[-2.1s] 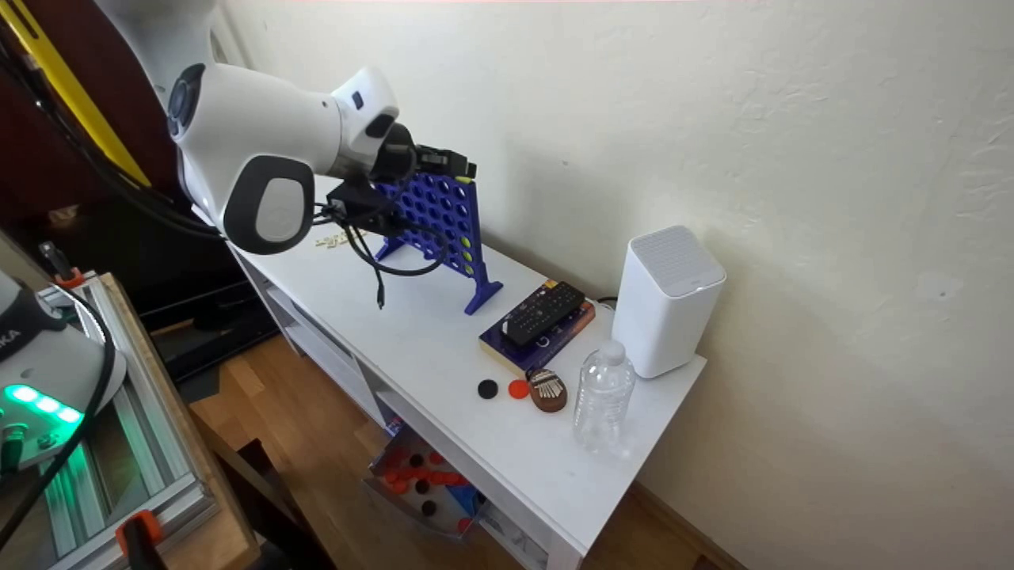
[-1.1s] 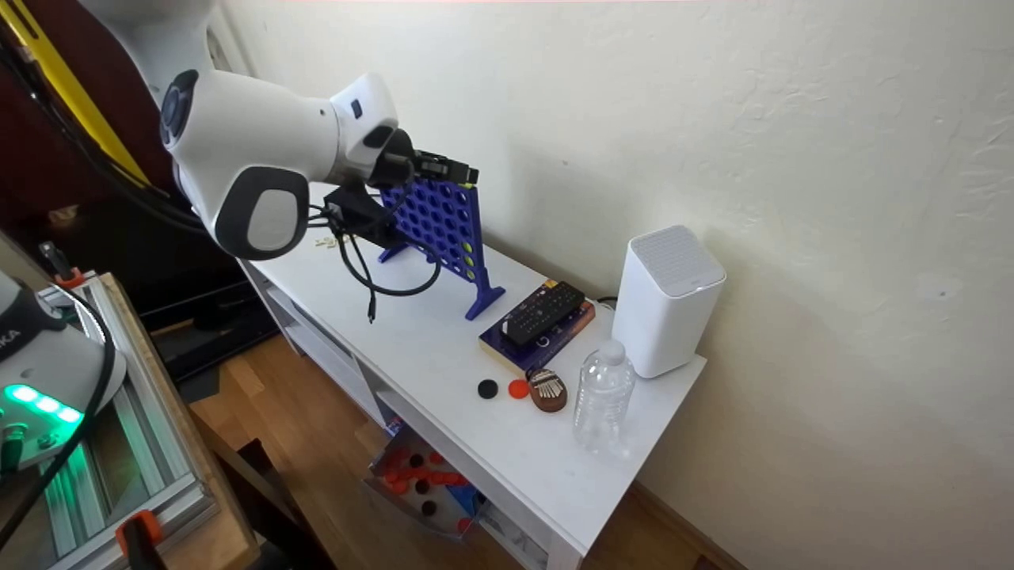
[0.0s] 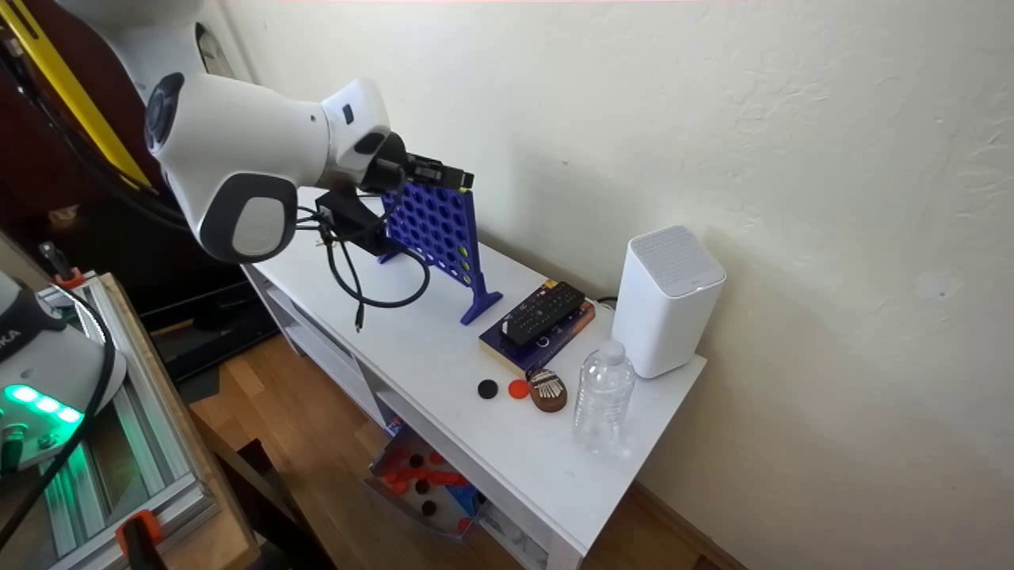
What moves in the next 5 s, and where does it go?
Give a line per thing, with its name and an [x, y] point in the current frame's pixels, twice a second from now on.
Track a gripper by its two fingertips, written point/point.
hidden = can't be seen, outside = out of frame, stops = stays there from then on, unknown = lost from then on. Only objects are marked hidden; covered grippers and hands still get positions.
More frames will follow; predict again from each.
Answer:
yellow game disc: [463, 187] [461, 188] [458, 189] [456, 191] [454, 227] [452, 241] stops
gripper: [469, 181]/[454, 176] [468, 181]/[452, 176] [462, 184]/[446, 179] [463, 183]/[447, 179] [468, 188]/[441, 181] [470, 192]/[432, 179] [470, 195]/[434, 177] [477, 170]/[441, 147] [481, 151]/[446, 131] [466, 130]/[431, 116] [434, 102]/[401, 94]

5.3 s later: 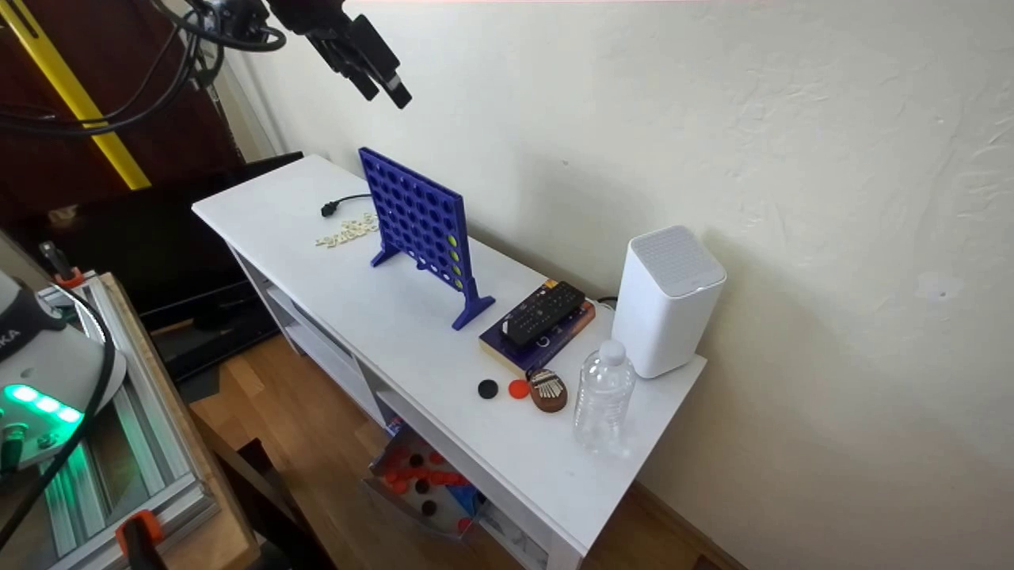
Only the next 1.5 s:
gripper: [407, 102]/[378, 96] [384, 124]/[359, 113] [374, 157]/[352, 139] [373, 179]/[350, 160]

